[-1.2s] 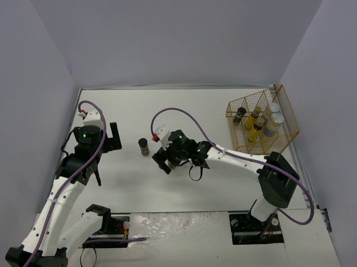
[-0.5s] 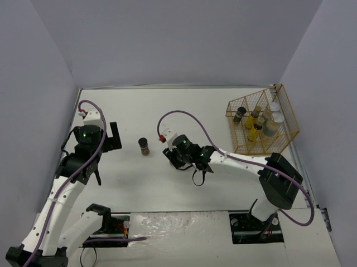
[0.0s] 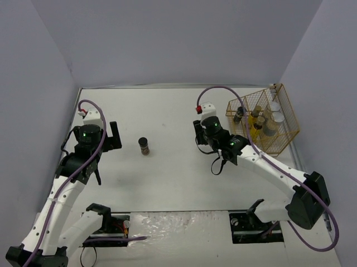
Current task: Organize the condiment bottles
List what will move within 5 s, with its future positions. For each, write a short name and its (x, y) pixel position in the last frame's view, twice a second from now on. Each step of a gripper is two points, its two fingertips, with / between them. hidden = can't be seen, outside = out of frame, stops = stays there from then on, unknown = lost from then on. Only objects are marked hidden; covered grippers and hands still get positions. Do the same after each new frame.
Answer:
black-capped brown spice jar: (144, 146) (144, 146) (144, 146) (144, 146) (144, 146) (144, 146) (144, 146) (144, 146) (144, 146) hidden (157, 146)
right gripper: (199, 133)/(210, 130) (225, 120)/(236, 121) (234, 119)/(245, 122) (233, 120)/(245, 123) (233, 120)/(246, 124) (231, 122)/(253, 124) (218, 117)/(251, 114) (175, 146)/(194, 123) (147, 152)/(158, 135) (144, 153)/(150, 143) (162, 145)/(170, 138)

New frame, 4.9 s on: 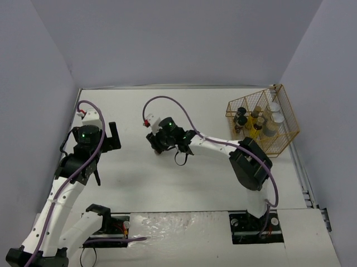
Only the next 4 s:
black-capped brown spice jar: (157, 146) hidden hidden hidden hidden (244, 134) stops
right gripper: (155, 149)/(162, 140) (215, 122)/(225, 122) (248, 113)/(259, 117) (238, 130)/(250, 134) (231, 133)/(257, 137) (234, 127)/(265, 131) (262, 129)/(294, 135) (275, 150)/(303, 157) (276, 152)/(303, 160)

